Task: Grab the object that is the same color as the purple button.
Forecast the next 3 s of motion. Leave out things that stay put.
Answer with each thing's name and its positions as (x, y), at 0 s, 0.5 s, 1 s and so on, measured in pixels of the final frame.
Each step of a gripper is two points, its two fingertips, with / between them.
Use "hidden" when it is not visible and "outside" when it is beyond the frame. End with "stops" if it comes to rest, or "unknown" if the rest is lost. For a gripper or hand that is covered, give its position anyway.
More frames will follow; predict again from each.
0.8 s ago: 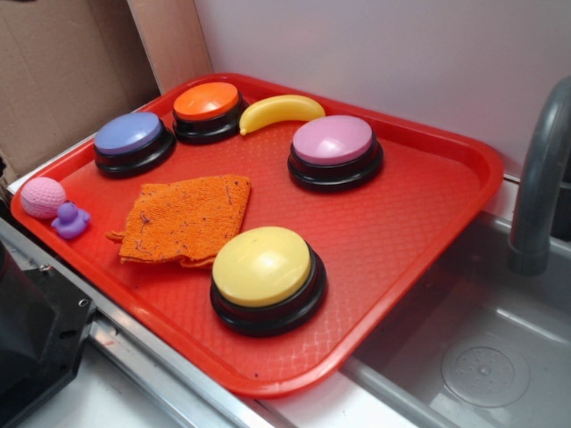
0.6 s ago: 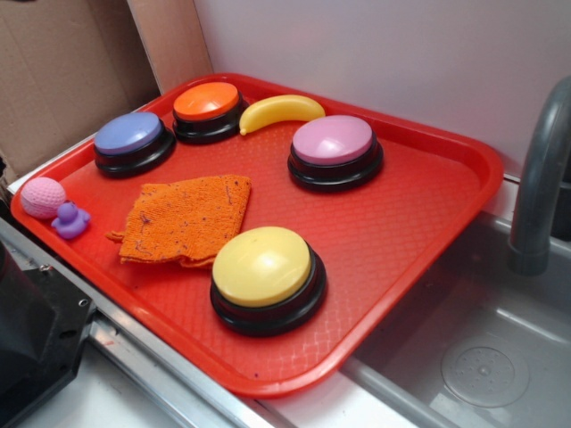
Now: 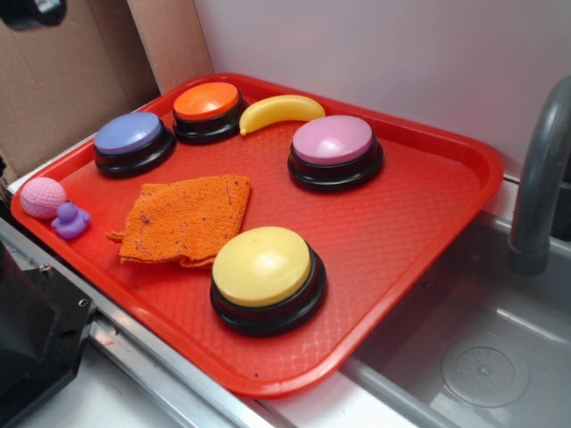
purple rubber duck: (70, 221) (70, 221) (70, 221) (70, 221) (69, 221) (66, 220) (67, 206)
robot's right gripper: outside/(45, 29) outside/(45, 118) outside/(65, 170) (35, 199)/(100, 199) (49, 211)/(104, 212) (62, 218)/(87, 219) (57, 211)/(78, 211)

